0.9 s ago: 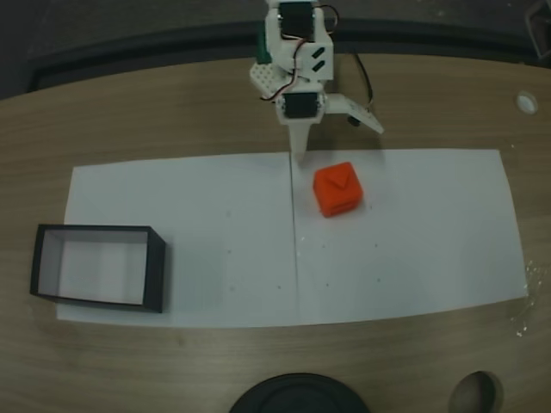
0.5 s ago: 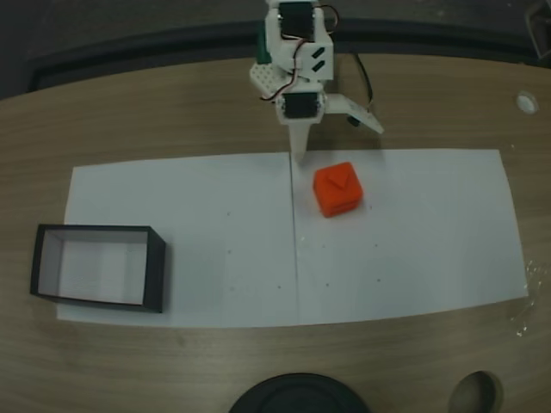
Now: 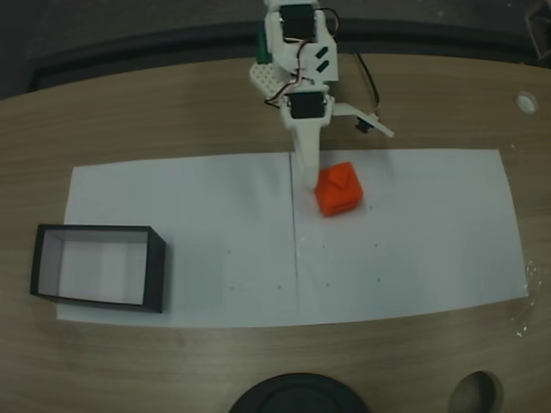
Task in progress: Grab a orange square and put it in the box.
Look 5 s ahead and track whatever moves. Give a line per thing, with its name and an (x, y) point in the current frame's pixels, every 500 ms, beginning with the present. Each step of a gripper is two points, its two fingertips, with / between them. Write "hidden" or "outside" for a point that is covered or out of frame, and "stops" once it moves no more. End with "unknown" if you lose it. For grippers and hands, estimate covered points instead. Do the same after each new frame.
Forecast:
orange cube: (337, 189) (337, 189) (337, 189) (336, 189) (282, 209) (147, 211) (87, 214) (97, 231) (108, 248) (118, 260) (117, 265)
gripper: (311, 186)/(309, 183) (330, 170)/(317, 164) (349, 197)/(322, 159) (342, 207)/(318, 165) (321, 228)/(316, 211) (58, 210)/(76, 203) (59, 253)/(75, 242) (78, 266)/(92, 253) (74, 259)/(96, 241) (75, 255)/(106, 230) (111, 253)/(112, 252)

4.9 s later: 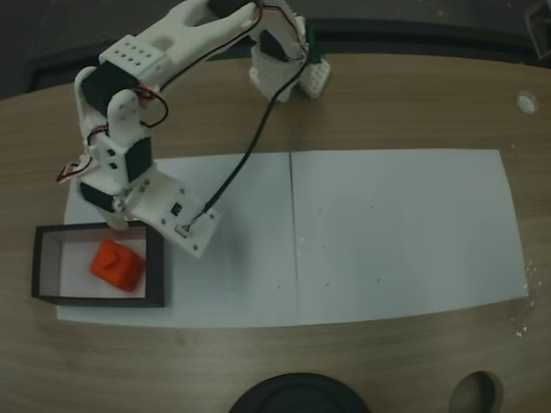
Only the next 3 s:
gripper: (95, 254)/(97, 251) (223, 196)/(223, 196) (287, 128)/(287, 128) (290, 101)/(290, 101) (291, 57)/(291, 57) (289, 148)/(289, 148) (300, 179)/(300, 179)

